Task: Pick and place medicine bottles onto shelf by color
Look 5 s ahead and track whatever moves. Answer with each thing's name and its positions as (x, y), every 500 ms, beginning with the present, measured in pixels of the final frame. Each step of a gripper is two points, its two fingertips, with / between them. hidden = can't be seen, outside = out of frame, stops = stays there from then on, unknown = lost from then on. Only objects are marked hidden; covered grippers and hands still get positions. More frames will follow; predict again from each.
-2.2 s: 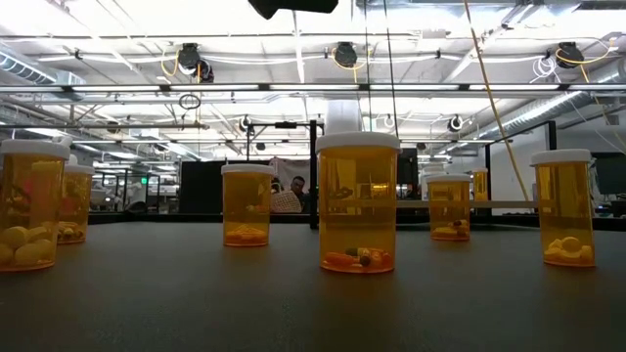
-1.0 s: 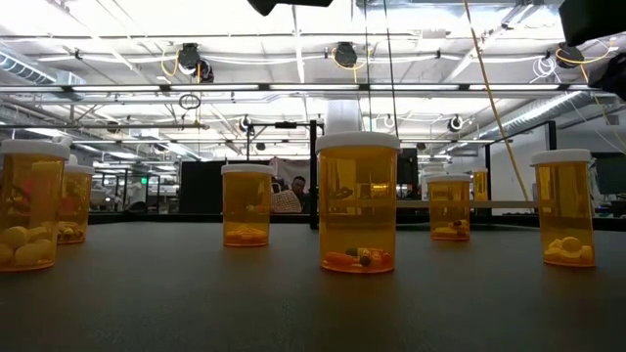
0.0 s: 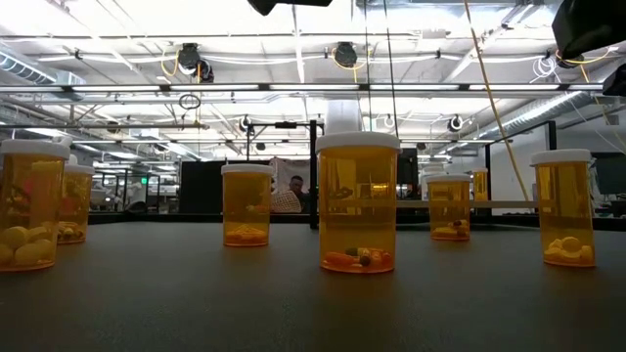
white bottle with blue label: hidden hidden (462, 106) (425, 102) (430, 140) (433, 151) (440, 162) (446, 174) (446, 178) stops
left gripper: (332, 0)/(327, 5) (332, 0)/(327, 3) (331, 9)/(326, 12) (329, 51)/(323, 57) (333, 71)/(326, 78) stops
right gripper: outside outside (469, 84)/(460, 70) (433, 91)/(427, 76) (436, 130)/(427, 119) (440, 142)/(428, 132) (449, 152)/(436, 143) (458, 165)/(443, 155) (457, 167)/(442, 157) (454, 166)/(438, 159) (451, 166)/(435, 162)

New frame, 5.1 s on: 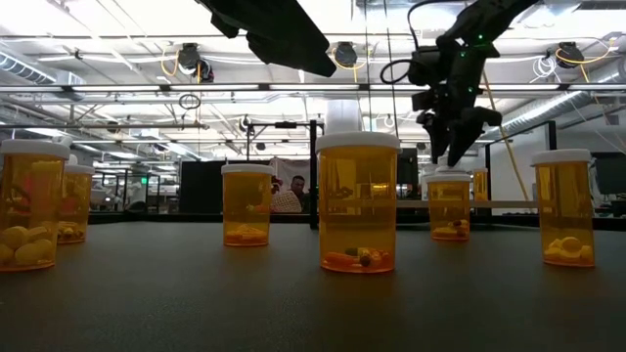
left gripper: (335, 68)/(329, 75) (335, 68)/(329, 75) (333, 69)/(326, 76) (311, 78)/(303, 83) (249, 108)/(231, 103) (232, 118)/(213, 110) (246, 115)/(230, 108) (264, 139)/(247, 138) (244, 170)/(253, 165) (233, 183)/(246, 174) (246, 182)/(256, 175)
right gripper: (451, 166)/(434, 162) (444, 156)/(429, 152) (414, 112)/(408, 110) (403, 79)/(399, 76) (420, 41)/(416, 36) (427, 27)/(423, 21) stops

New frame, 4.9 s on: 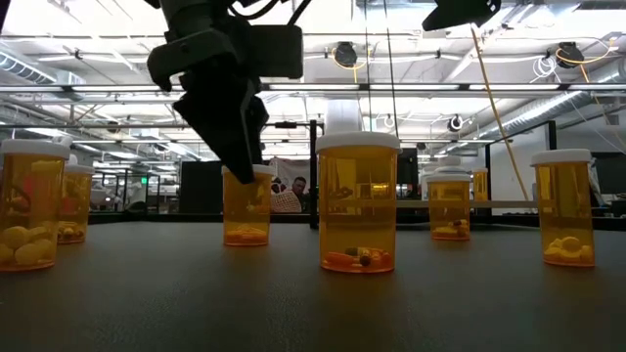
amber pill bottle with white cap: (246, 205) (243, 203) (275, 148) (307, 103) (339, 97) (371, 92) (377, 94) (385, 91) (391, 85) (391, 87) (397, 87)
left gripper: (247, 182)/(257, 175) (243, 181)/(253, 173) (275, 127)/(282, 121) (308, 83)/(311, 79) (340, 80)/(339, 78) (372, 78)/(366, 78) (379, 82)/(371, 81) (385, 76)/(376, 76) (390, 69)/(381, 69) (390, 69)/(381, 69) (359, 65)/(352, 62)
right gripper: (425, 29)/(423, 23) (425, 29)/(423, 24) (428, 33)/(424, 28) (434, 41)/(430, 36) (457, 68)/(453, 62) (481, 94)/(477, 88) (484, 92)/(480, 85) (433, 71)/(432, 63) (394, 89)/(396, 82) (384, 92)/(388, 86) (387, 94)/(391, 88)

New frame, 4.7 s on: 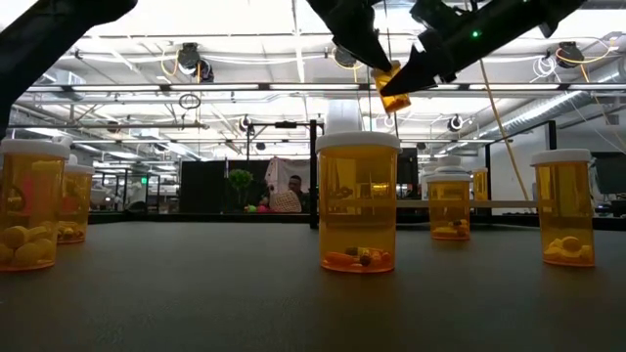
amber pill bottle with white cap: (391, 87) (406, 72) (418, 62) (424, 46) (425, 19) (424, 20) (423, 21) (422, 23) (421, 26) (420, 29) (428, 31)
left gripper: (389, 69)/(380, 69) (353, 82)/(351, 68) (394, 119)/(383, 123) (454, 81)/(434, 98) (437, 46)/(424, 65) (437, 42)/(425, 57) (437, 38)/(427, 50) (438, 38)/(427, 48) (438, 42)/(427, 51) stops
right gripper: (380, 93)/(384, 87) (395, 78)/(399, 73) (406, 66)/(409, 64) (412, 47)/(414, 49) (417, 11)/(417, 21) (415, 12)/(415, 22) (413, 13)/(414, 23) (425, 13)/(422, 35) (440, 8)/(432, 35) (439, 0)/(435, 12) (421, 13)/(445, 11)

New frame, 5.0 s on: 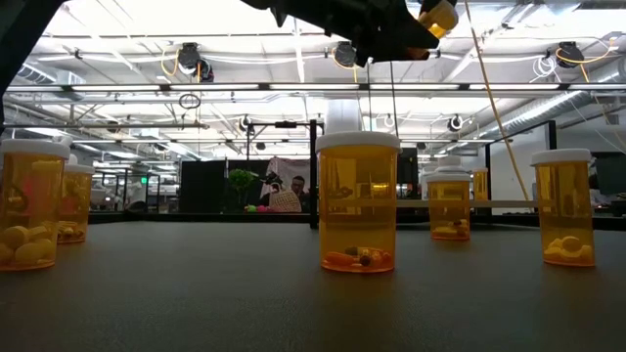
amber pill bottle with white cap: (428, 31) (429, 31) (429, 30) (429, 28) (428, 26) (418, 59) (405, 101) (393, 143) (400, 168) (401, 177) (403, 181)
left gripper: (438, 43)/(428, 54) (438, 43)/(428, 54) (438, 42)/(428, 53) (440, 40)/(430, 51) (435, 34)/(418, 52) (406, 53)/(390, 67) (371, 78)/(360, 87) (337, 104)/(330, 107) stops
right gripper: (421, 13)/(445, 11) (434, 4)/(451, 10) (438, 10)/(453, 17) (438, 6)/(454, 15) (434, 3)/(451, 14) (423, 40)/(435, 47) (410, 86)/(415, 88) (397, 133)/(394, 129) (402, 162)/(401, 154) (403, 170)/(402, 162) (404, 174)/(405, 167)

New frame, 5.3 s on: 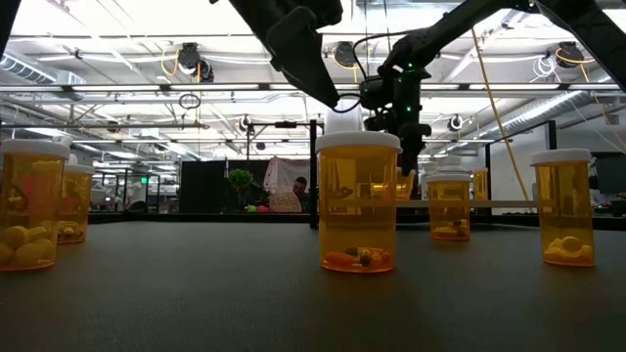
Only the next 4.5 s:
left gripper: (336, 104)/(331, 107) (337, 104)/(331, 107) (337, 104)/(332, 107) (339, 101)/(333, 104) (342, 92)/(336, 96) (356, 68)/(350, 76) (389, 50)/(380, 72) (434, 104)/(416, 117) (420, 140)/(396, 149) (374, 150)/(346, 154)
right gripper: (405, 176)/(407, 169) (404, 176)/(408, 170) (399, 176)/(413, 170) (396, 135)/(388, 128) (399, 91)/(395, 80) (423, 97)/(425, 79) (434, 115)/(442, 95) (453, 124)/(466, 99) (450, 126)/(473, 97) (450, 129)/(468, 94)

